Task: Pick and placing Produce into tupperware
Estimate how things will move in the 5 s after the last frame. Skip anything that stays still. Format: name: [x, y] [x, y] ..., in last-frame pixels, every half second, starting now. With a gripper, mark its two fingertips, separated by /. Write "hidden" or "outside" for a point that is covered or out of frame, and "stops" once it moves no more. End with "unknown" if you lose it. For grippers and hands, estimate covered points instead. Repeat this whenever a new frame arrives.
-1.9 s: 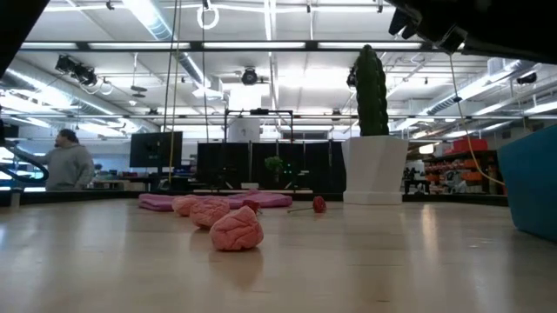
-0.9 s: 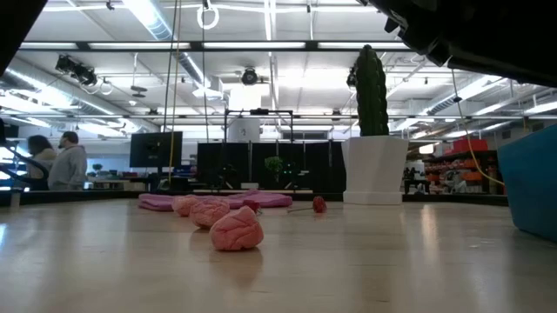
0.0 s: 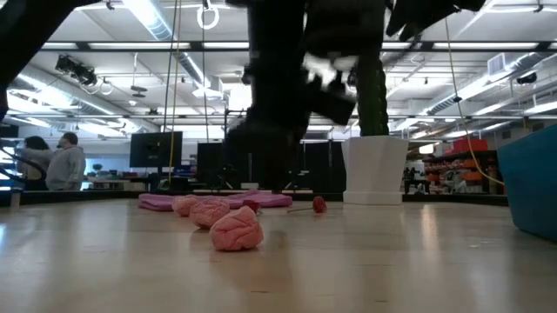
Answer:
red berry with stem: [317, 205] [317, 205] [317, 205] [317, 205] [319, 205] [323, 205] [352, 197] [400, 180] hidden hidden hidden
robot's left gripper: [279, 186]/[275, 193] [294, 195]/[293, 198] [303, 197]/[302, 199] [310, 194]/[309, 199] [307, 197]/[310, 200] [311, 210]/[315, 213] [322, 213]/[322, 214] [421, 170]/[421, 170] outside outside outside
robot's right gripper: [387, 36]/[399, 41] [407, 90]/[419, 89] [406, 100]/[419, 101] [405, 100]/[417, 100] [404, 100]/[417, 102] [405, 102]/[418, 103] [405, 102]/[418, 103] [398, 90]/[411, 90] [428, 36]/[438, 46] [429, 28]/[439, 40] [422, 36]/[432, 47]

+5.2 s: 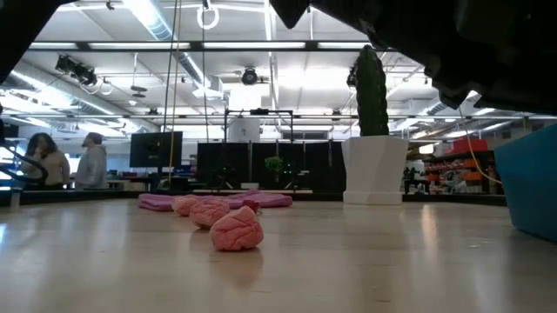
robot's left gripper: outside outside [348, 16]/[348, 6] outside [142, 16]/[138, 8] [155, 42]/[150, 39] [161, 45]/[158, 42] stops
robot's right gripper: [422, 36]/[432, 47] [421, 36]/[432, 47] [420, 25]/[428, 40] [367, 9]/[365, 30] [279, 87]/[284, 100] [236, 159]/[248, 169] [241, 206]/[254, 207] [213, 172]/[223, 173] [202, 154]/[214, 160] [219, 175]/[229, 180] [229, 186]/[239, 189]

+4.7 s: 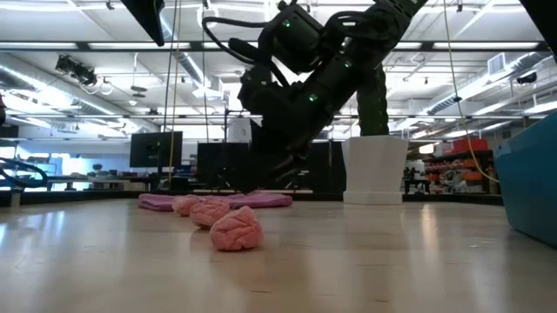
wrinkled pink ball: [186, 205] [186, 205] [186, 205] [190, 206] [198, 207] [209, 207] [220, 207] [223, 207] [228, 207] [328, 91] hidden
robot's right gripper: [230, 187]/[239, 191] [229, 186]/[240, 189] [207, 105]/[220, 119] [178, 61]/[191, 81] [159, 171]/[177, 177] [176, 184]/[192, 184] [202, 193]/[215, 192] [210, 212]/[223, 208] [226, 208]/[229, 207] [350, 86]/[351, 87] outside

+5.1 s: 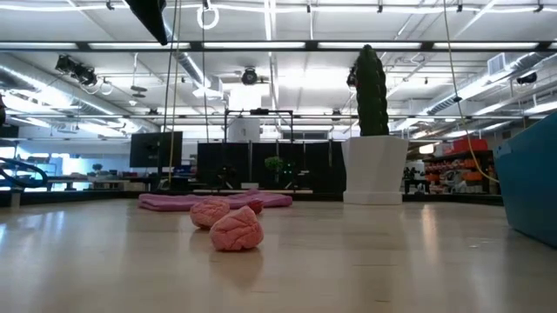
red berry with stem: [253, 207] [253, 207] [253, 207] [253, 207] [253, 207] [271, 208] [275, 208] [276, 208] [316, 171] hidden hidden
robot's left gripper: [165, 44]/[163, 41] [164, 44]/[164, 41] [168, 48]/[167, 45] [220, 112]/[220, 107] [247, 182]/[250, 179] [267, 195]/[273, 195] [268, 199]/[274, 200] [279, 211]/[285, 214] [311, 185]/[313, 184] [431, 27]/[434, 22] outside
robot's right gripper: outside outside [515, 96]/[513, 112] [394, 29]/[406, 44] [379, 33]/[392, 45] [379, 34]/[393, 46] [379, 34]/[393, 45] [379, 33]/[392, 45] [380, 33]/[392, 43] [420, 6]/[430, 18] outside

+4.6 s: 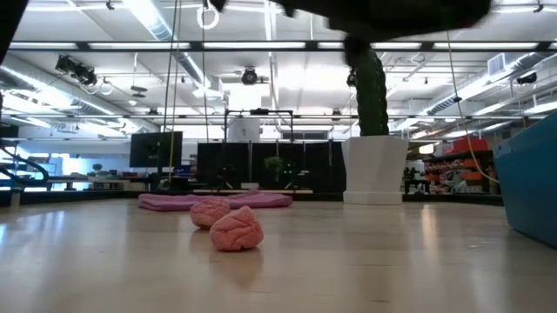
wrinkled pink ball: [237, 230] [237, 230] [237, 230] [237, 230] [237, 230] [237, 230] [238, 232] [238, 234] [236, 230] [327, 147] [466, 33]
robot's left gripper: [483, 12]/[488, 5] outside outside [411, 73]/[424, 74] [253, 3]/[257, 3] outside outside stops
robot's right gripper: outside/[446, 10] outside outside/[462, 2] outside/[461, 4] outside [306, 68]/[310, 103] [214, 187]/[232, 206] [224, 218]/[240, 228] [237, 226]/[246, 229] [273, 125]/[274, 127] outside

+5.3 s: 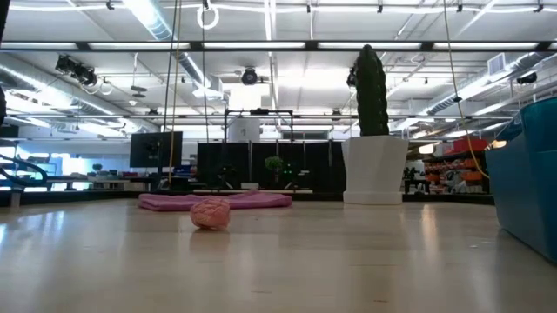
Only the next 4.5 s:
wrinkled pink ball: [210, 214] [210, 214] [210, 214] [210, 214] [210, 214] [210, 214] [210, 214] [227, 206] [298, 146] hidden
robot's left gripper: outside outside outside [204, 71]/[201, 70] [195, 151]/[180, 148] [207, 174]/[175, 174] [218, 213]/[188, 220] [221, 226]/[204, 232] [338, 102]/[338, 99] outside
robot's right gripper: outside outside [554, 79]/[544, 96] outside/[393, 13] [380, 0]/[385, 14] outside/[378, 11] outside/[377, 10] outside/[377, 10] outside outside

